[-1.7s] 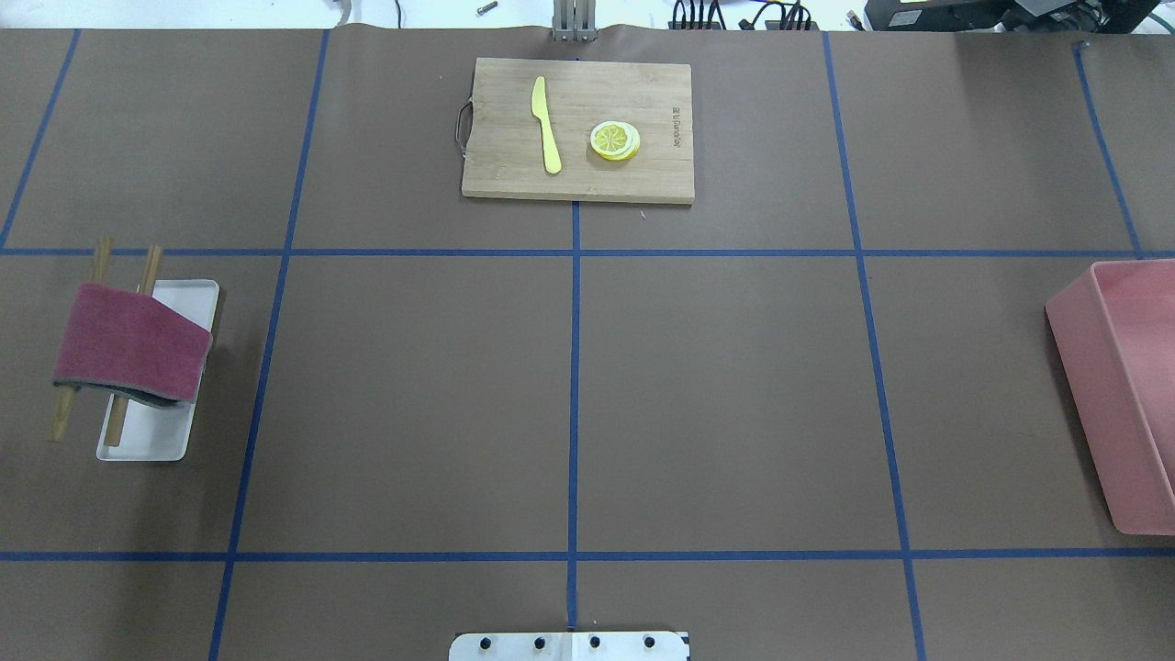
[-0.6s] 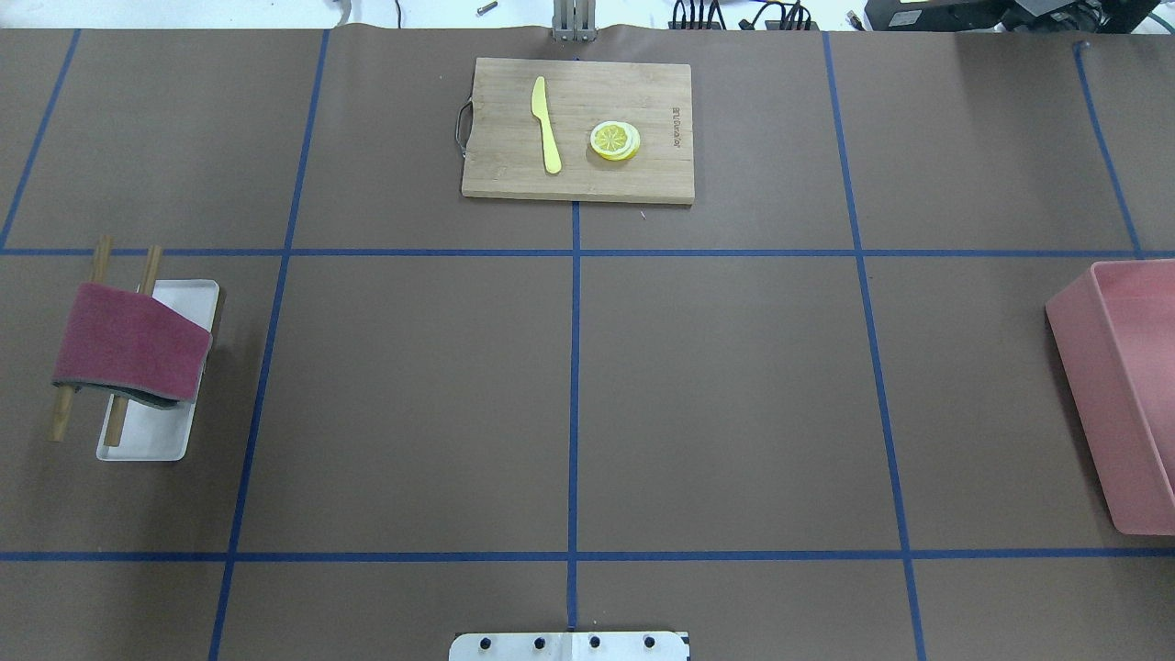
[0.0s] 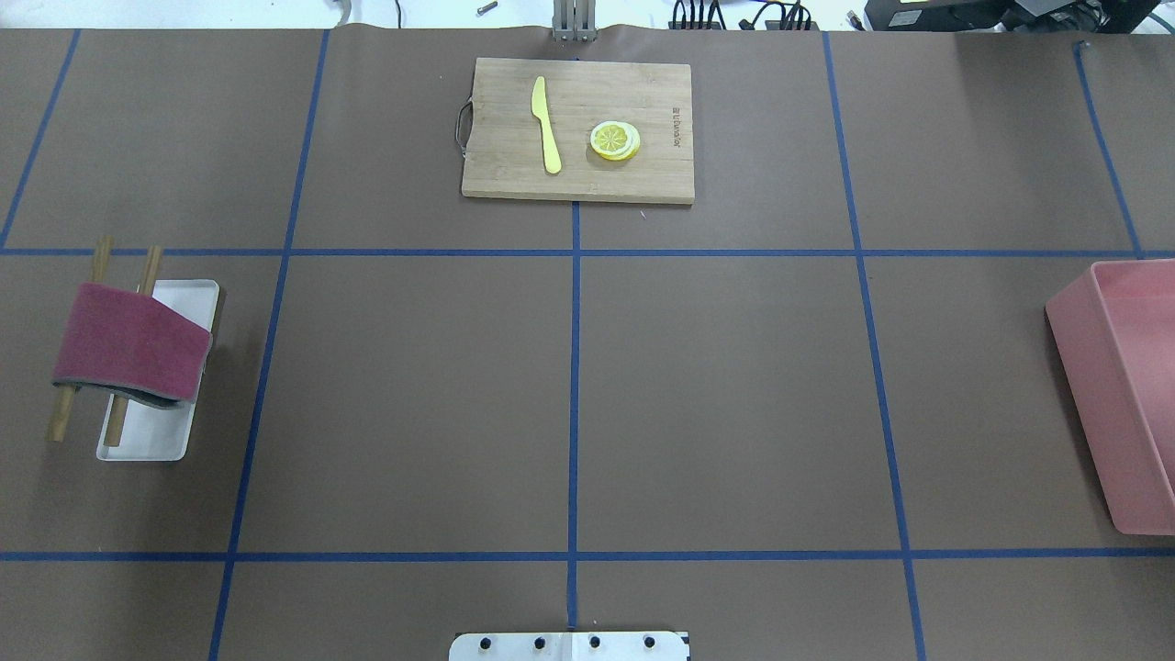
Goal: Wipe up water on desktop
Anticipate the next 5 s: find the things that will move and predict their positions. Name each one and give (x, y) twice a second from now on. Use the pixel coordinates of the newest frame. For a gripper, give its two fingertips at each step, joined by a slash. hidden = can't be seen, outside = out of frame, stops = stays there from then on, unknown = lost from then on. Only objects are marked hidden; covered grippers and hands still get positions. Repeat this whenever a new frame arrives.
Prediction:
robot's left gripper: outside outside outside outside outside outside outside outside outside/(30, 272) (38, 305)/(98, 305) (21, 316)/(87, 319)

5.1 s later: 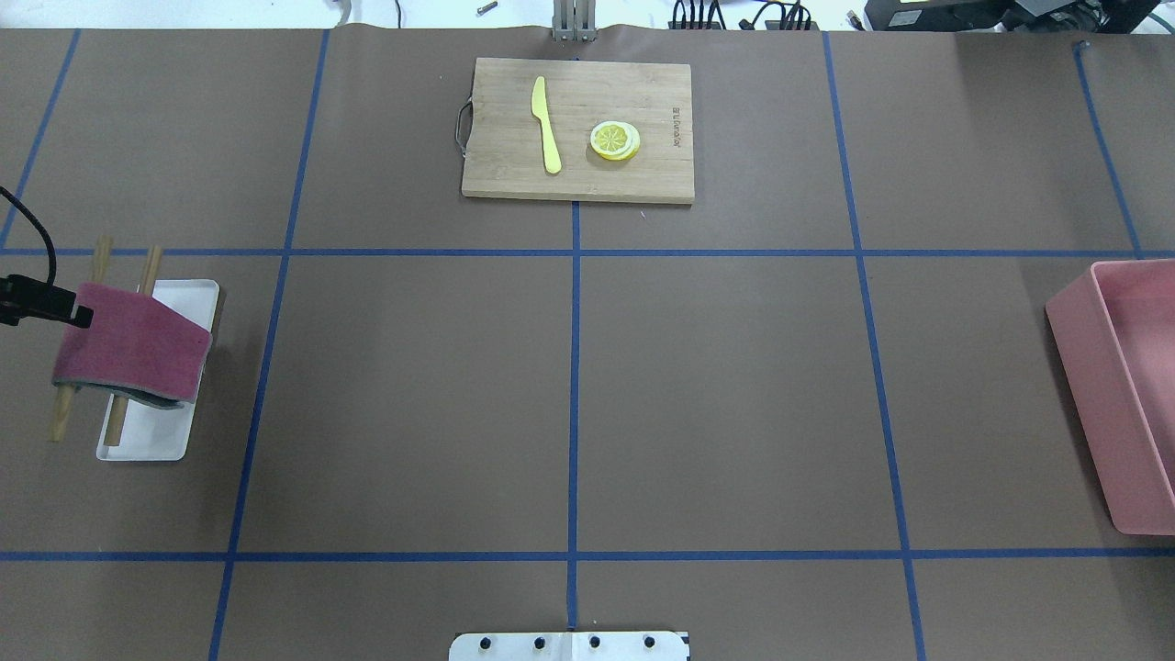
pink cloth with grey edge: (132, 345) (132, 345) (128, 344) (123, 340) (162, 312) (343, 264) (488, 245) (576, 236) (616, 232) (627, 233) (637, 234)
robot's left gripper: (22, 316)/(88, 319) (32, 322)/(92, 325) (64, 325)/(81, 325) (74, 322)/(77, 322) (111, 301)/(114, 301) (303, 218)/(306, 217) (496, 208)/(499, 206) (585, 198)/(588, 196) (616, 179)/(619, 176) (620, 183)/(623, 180) (630, 194)/(632, 192)
robot's right gripper: outside outside outside outside outside (1126, 300)/(1165, 268) (982, 280)/(1010, 239) (795, 264)/(829, 222) (656, 305)/(702, 260) (624, 304)/(675, 258) (623, 280)/(679, 236)

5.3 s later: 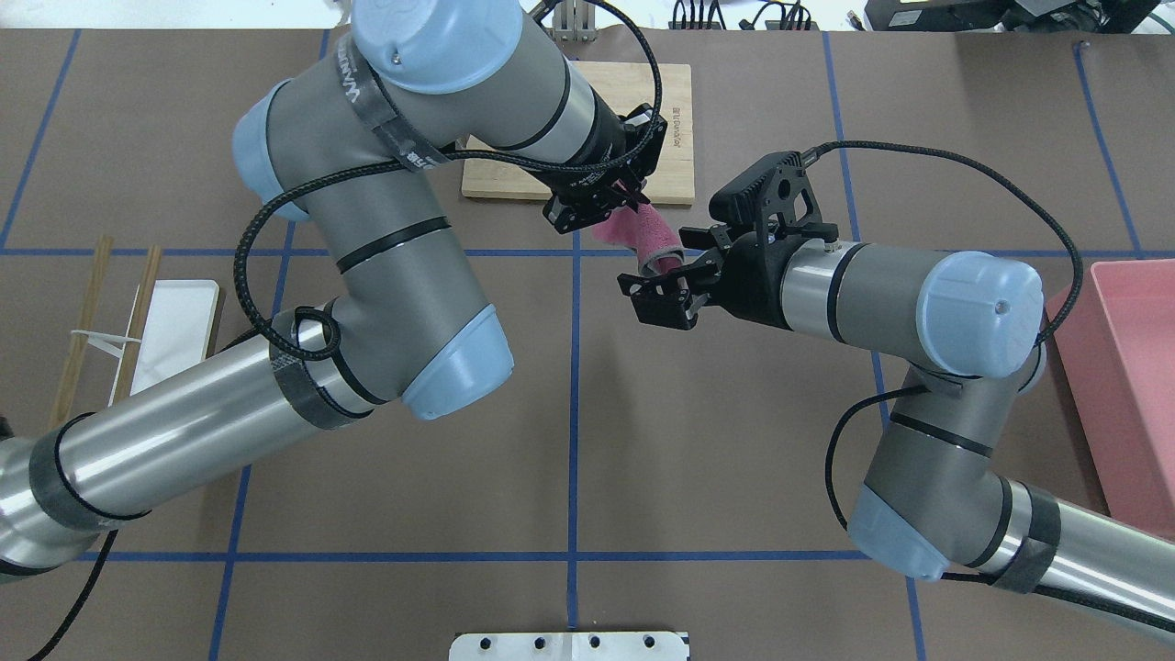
pink cloth with grey edge: (643, 235) (648, 239) (645, 271) (637, 324) (652, 382) (756, 403) (866, 407) (750, 432) (698, 435) (811, 406) (829, 407)
robot's left gripper: (637, 202)/(639, 199) (642, 206)/(644, 203) (634, 212)/(655, 193) (551, 201)/(617, 137) (492, 191)/(551, 126) (487, 192)/(546, 127) (478, 195)/(536, 131) (387, 199)/(447, 152) (254, 166)/(315, 128) (153, 155)/(215, 123) (49, 167)/(114, 147)
robot's right gripper: (620, 280)/(675, 238) (621, 274)/(662, 244) (635, 262)/(639, 259) (630, 310)/(635, 309) (648, 383)/(653, 383) (778, 399)/(783, 398) (880, 396)/(885, 395) (734, 404)/(739, 403) (650, 413)/(655, 413) (789, 382)/(794, 381) (857, 381)/(862, 380)

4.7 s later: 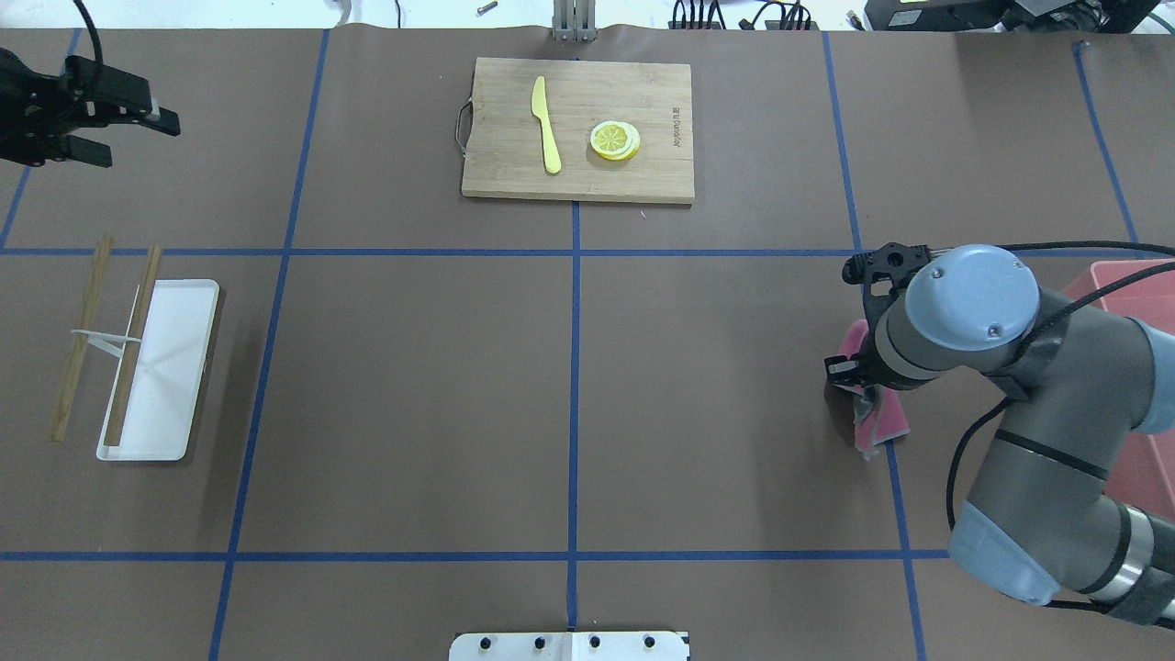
pink cloth with grey edge: (872, 391) (803, 417) (787, 414) (809, 401) (1001, 358) (1120, 334) hidden hidden (1153, 389) stops
robot's left gripper: (112, 155)/(176, 127) (25, 173)/(90, 157) outside/(56, 154) outside/(46, 149) outside/(28, 151) outside outside outside outside outside outside
robot's right gripper: (851, 380)/(857, 379) (795, 393)/(800, 393) (664, 424)/(669, 424) (794, 392)/(799, 392) (1002, 347)/(1008, 346) outside outside outside outside outside outside

